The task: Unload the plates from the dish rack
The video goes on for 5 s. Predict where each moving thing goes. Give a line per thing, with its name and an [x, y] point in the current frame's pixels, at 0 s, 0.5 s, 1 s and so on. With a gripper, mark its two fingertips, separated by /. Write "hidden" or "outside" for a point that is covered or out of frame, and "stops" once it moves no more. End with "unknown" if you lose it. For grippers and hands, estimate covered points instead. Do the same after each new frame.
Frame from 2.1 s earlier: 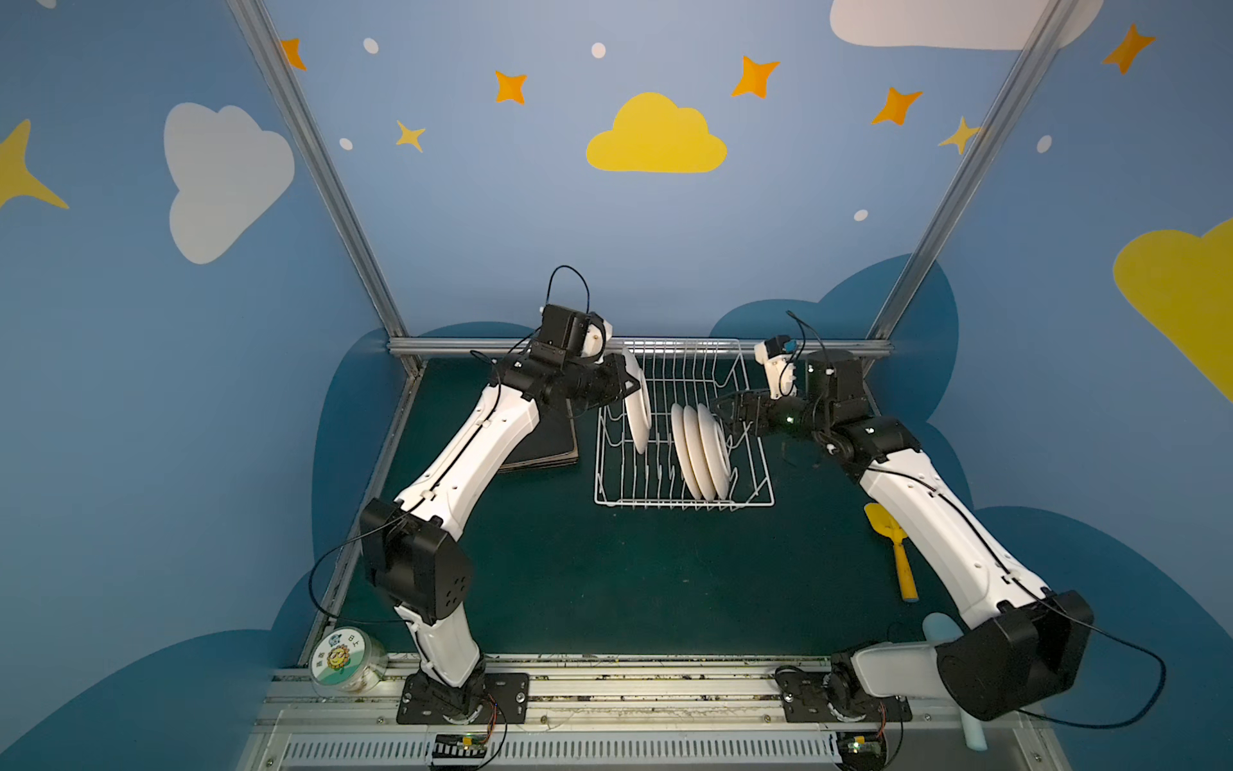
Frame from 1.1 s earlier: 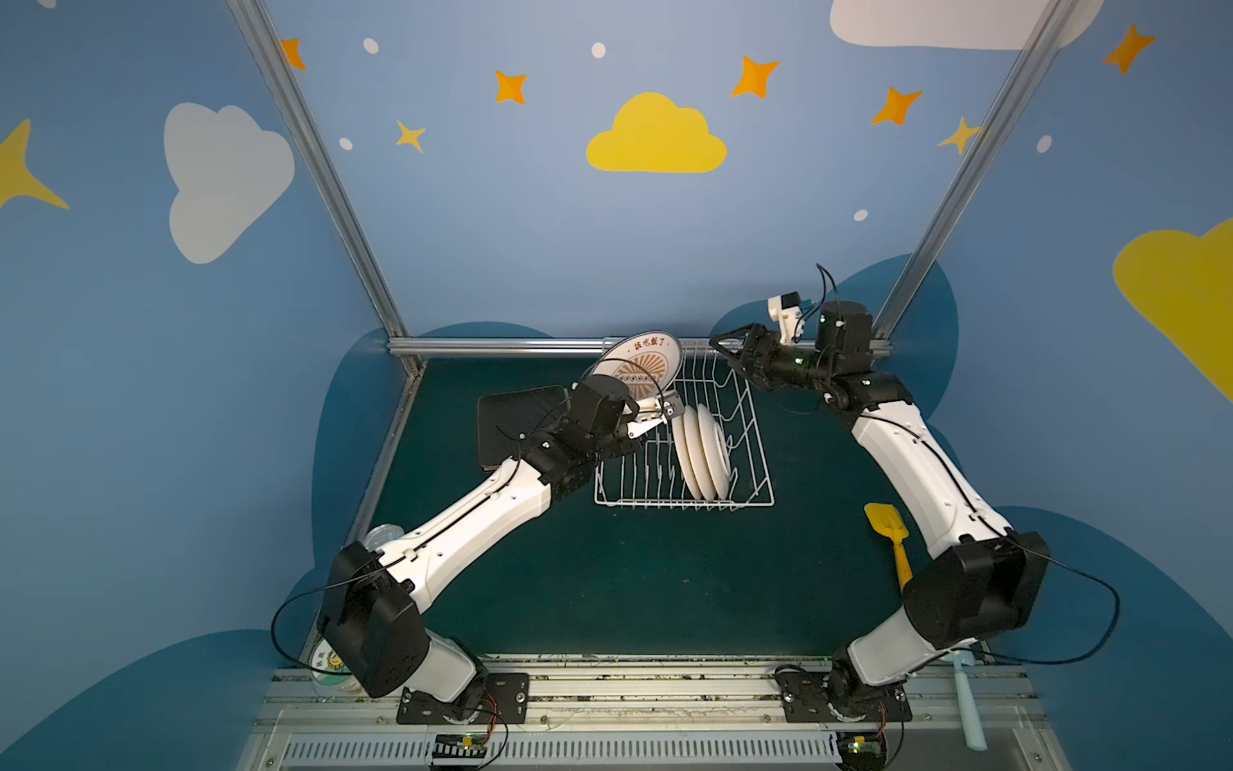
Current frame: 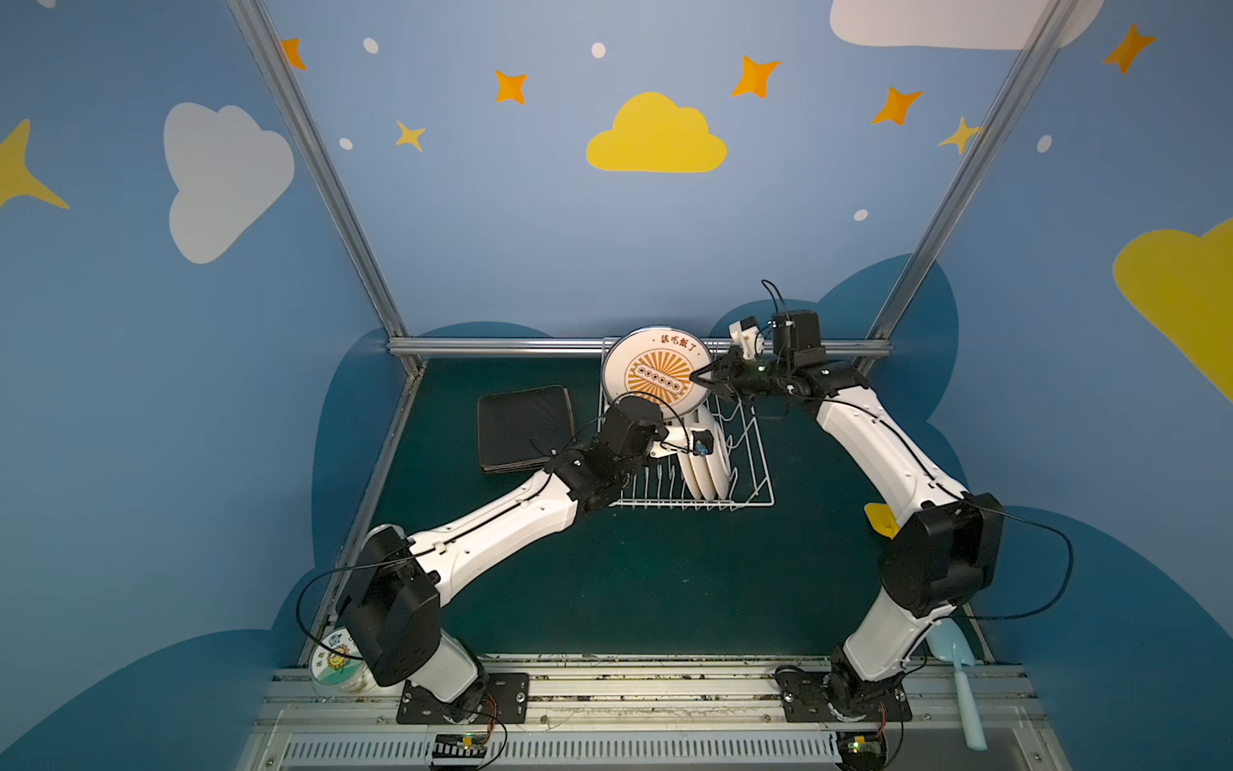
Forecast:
white plate with orange sunburst: [657, 372] [669, 366] [669, 366] [667, 372] [665, 380] [663, 384] [652, 400] [632, 461] [611, 543] [612, 585] [617, 575]
robot's left gripper: [653, 402]/[653, 413] [612, 362]/[643, 407] [535, 353]/[578, 352] [595, 374]/[615, 358] [626, 375]/[633, 370] [625, 380]/[626, 379] [615, 394]/[616, 393] [586, 459]/[587, 458] [566, 541]/[567, 541] [571, 591]/[572, 590] [579, 574]/[580, 574]
robot's right gripper: [691, 376]/[692, 378] [701, 373]/[701, 374] [705, 371]/[705, 372] [703, 374]/[703, 375] [700, 380]/[700, 381] [699, 382]/[700, 383] [701, 380]/[719, 390] [715, 421]/[739, 413] [715, 450]/[742, 433] stops

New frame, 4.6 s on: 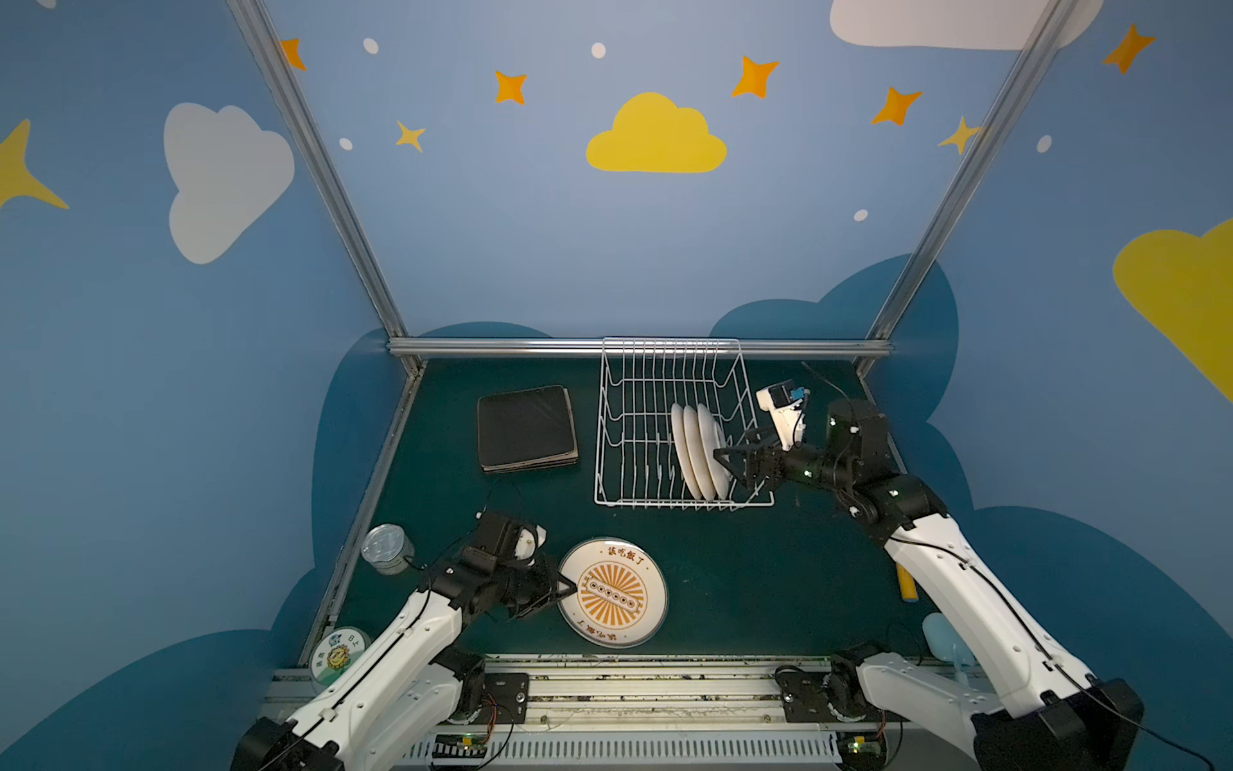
robot's left gripper: [573, 590]/[574, 589] [583, 573]/[584, 572] [576, 573]/[590, 562] [562, 560]/[592, 538] [527, 488]/[567, 469] [567, 436]/[605, 422] [630, 426]/[655, 417] [662, 430]/[678, 424] [675, 437]/[686, 434] [684, 437]/[689, 436] [691, 436]/[693, 436]
robot's right gripper: [716, 453]/[744, 435] [713, 453]/[742, 436] [714, 451]/[743, 434] [714, 444]/[744, 428] [717, 425]/[752, 413] [721, 426]/[757, 415] [729, 424]/[767, 415] [735, 422]/[774, 414] stops

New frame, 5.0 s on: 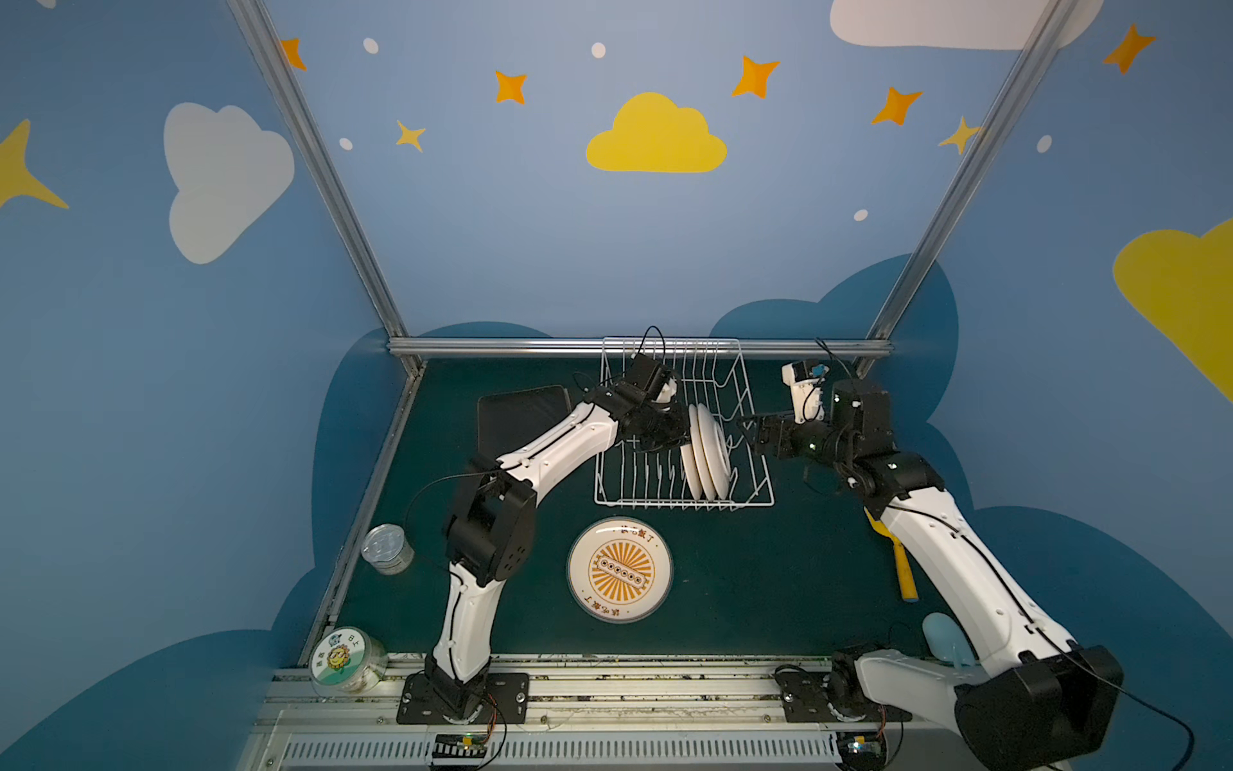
white plate with orange sunburst: [688, 451] [685, 448] [667, 433] [653, 418] [653, 409] [653, 399] [659, 394] [673, 395] [677, 393] [691, 383] [701, 377]
robot's left gripper: [691, 436]/[693, 436] [688, 430]/[689, 429] [678, 414]/[679, 413] [650, 402]/[652, 402] [634, 376]/[636, 376] [637, 409]/[639, 410] [650, 427]/[651, 429] [664, 424]/[664, 426] [667, 422]/[668, 427] [638, 395]/[658, 439] [565, 357]/[614, 379]
robot's right gripper: [739, 420]/[779, 414] [739, 420]/[779, 414] [739, 416]/[778, 411] [735, 409]/[773, 408] [733, 391]/[767, 394] [721, 368]/[747, 379] [699, 369]/[721, 381] [691, 395]/[703, 402] [697, 395]/[699, 396] [712, 385]/[714, 387] [725, 381]/[726, 383]

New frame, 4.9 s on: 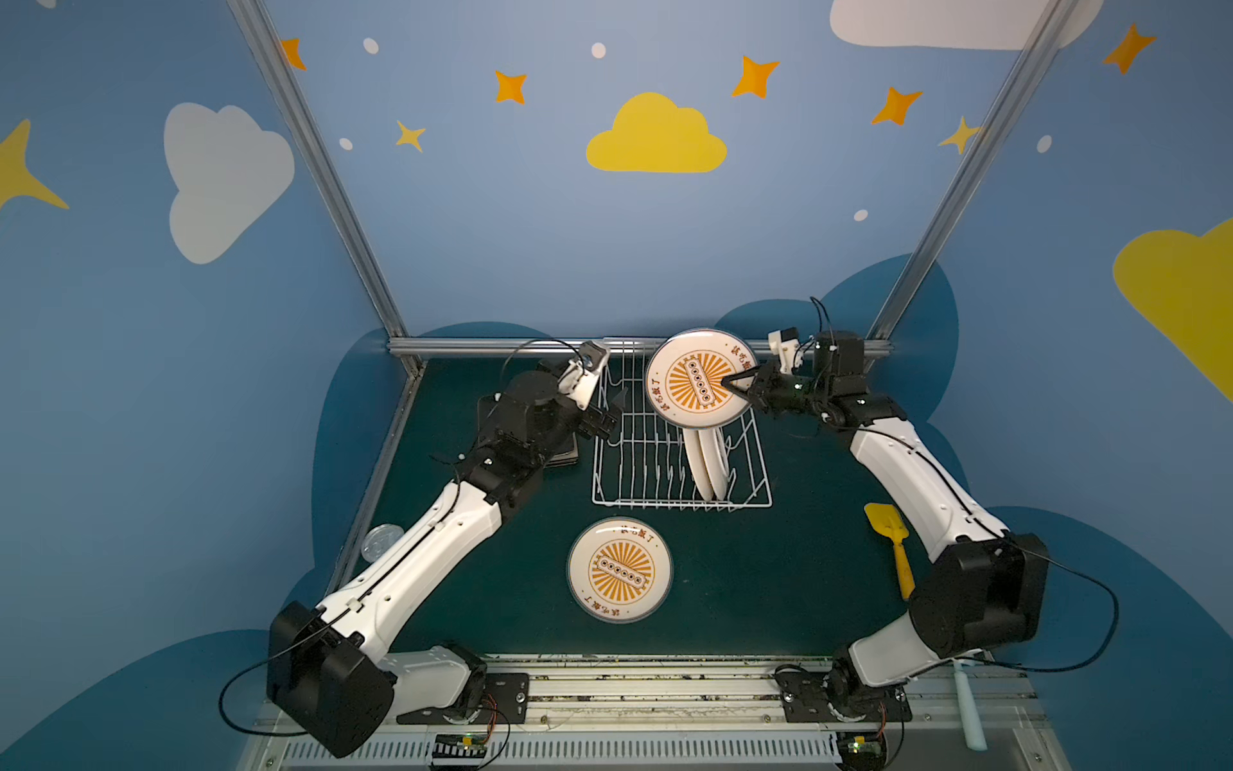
white plate with orange sunburst: [701, 378] [701, 376] [698, 378] [694, 385] [690, 385] [690, 385] [690, 385] [672, 403] [630, 470] [608, 525] [600, 553]
robot's left gripper: [574, 359]/[622, 388] [580, 372]/[616, 368] [628, 401]/[648, 384] [653, 394]/[666, 381] [658, 385]/[664, 380] [658, 383]/[659, 383] [658, 383]/[659, 382] [638, 398]/[639, 398] [595, 467]/[597, 466] [569, 533]/[571, 532] [566, 565]/[567, 564]
robot's right gripper: [724, 381]/[725, 383] [725, 379]/[726, 381] [722, 379]/[723, 381] [716, 386]/[717, 388] [712, 389]/[713, 390] [711, 387]/[711, 389] [707, 384]/[720, 400] [717, 390]/[738, 397] [718, 418]/[746, 404] [712, 427]/[740, 408] [712, 426]/[742, 408]

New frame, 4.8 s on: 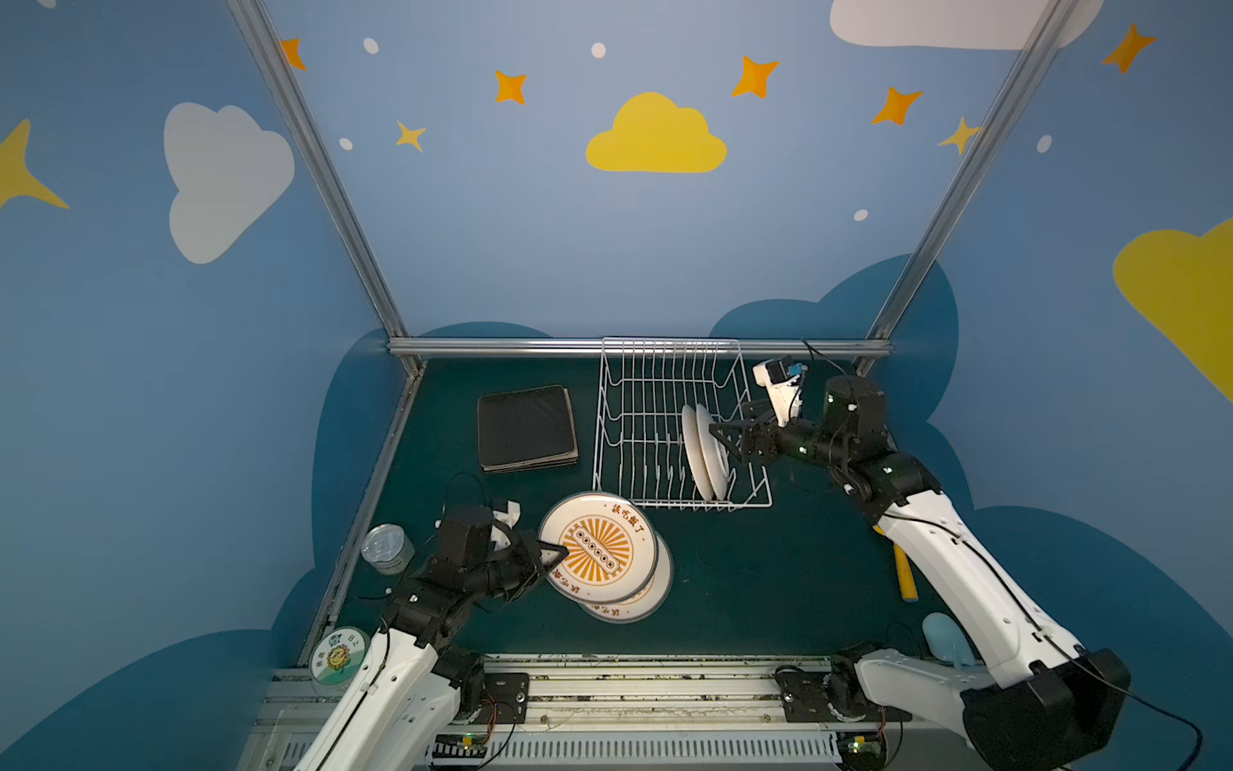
white plate with orange sunburst: [599, 547] [600, 561] [604, 568] stops
robot's left gripper: [564, 553]/[565, 552] [567, 576]/[569, 575] [570, 576]/[573, 572] [579, 578]/[589, 566] [577, 574]/[605, 545] [563, 575]/[596, 543] [554, 572]/[590, 542] [557, 522]/[597, 499] [601, 451]/[634, 440] [663, 431]/[684, 427] [681, 434]/[694, 432]
robot's right gripper: [712, 427]/[741, 408] [713, 429]/[742, 411] [713, 429]/[743, 410] [712, 429]/[743, 410] [712, 429]/[742, 411] [711, 429]/[741, 412] [710, 429]/[741, 411] [711, 428]/[742, 411] [718, 427]/[752, 411] [737, 438]/[774, 426] [746, 449]/[784, 439]

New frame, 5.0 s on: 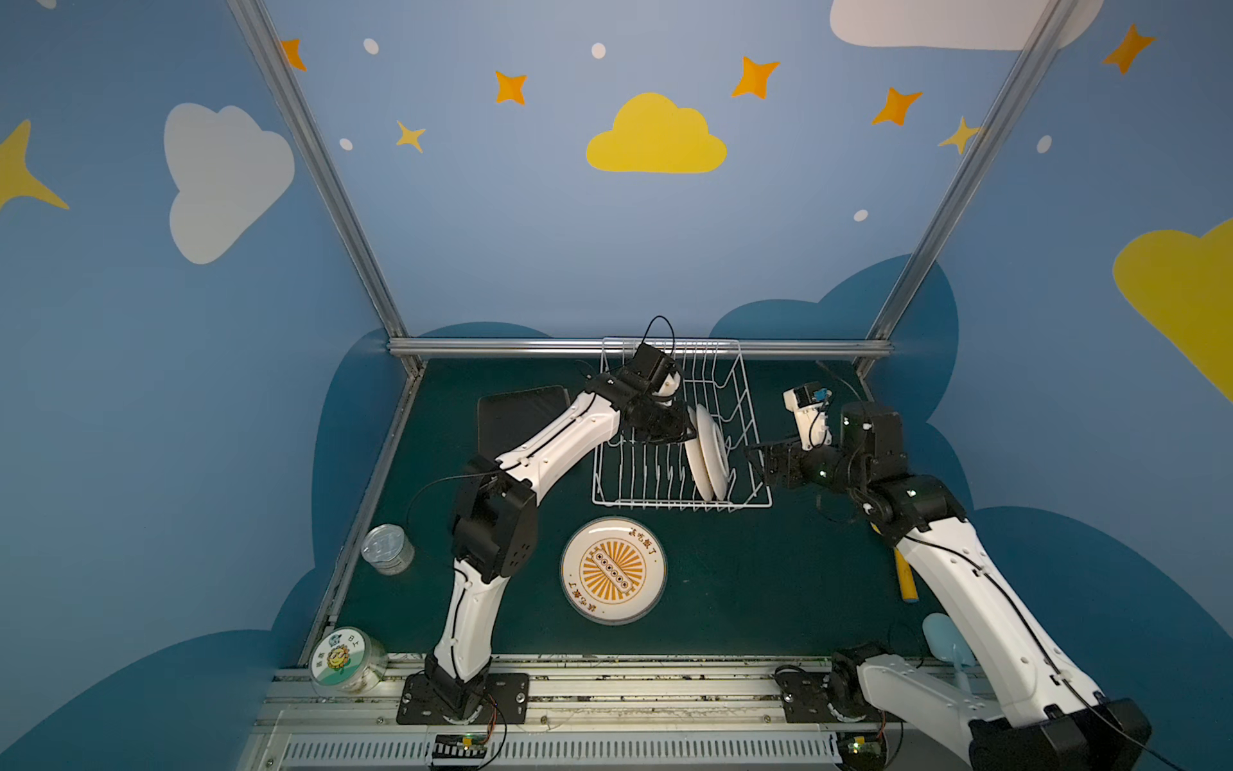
white plate with orange sunburst: [697, 453] [697, 453] [700, 451] [700, 448] [688, 436] [671, 432] [664, 424] [653, 412] [642, 401] [653, 409] [667, 422]
robot's left gripper: [681, 434]/[694, 432] [689, 436]/[697, 435] [702, 438]/[704, 437] [702, 433]/[703, 433] [690, 415]/[692, 415] [665, 409]/[666, 408] [661, 404]/[662, 404] [643, 409]/[644, 409] [641, 409]/[643, 409] [646, 436]/[646, 437] [656, 451]/[656, 452]
robot's right gripper: [746, 449]/[784, 439] [746, 449]/[783, 439] [747, 447]/[784, 437] [746, 446]/[783, 436] [745, 444]/[782, 434] [742, 443]/[779, 433] [741, 438]/[777, 429] [737, 435]/[772, 427] [726, 400]/[756, 403] [716, 378]/[740, 389] [700, 390]/[721, 400]

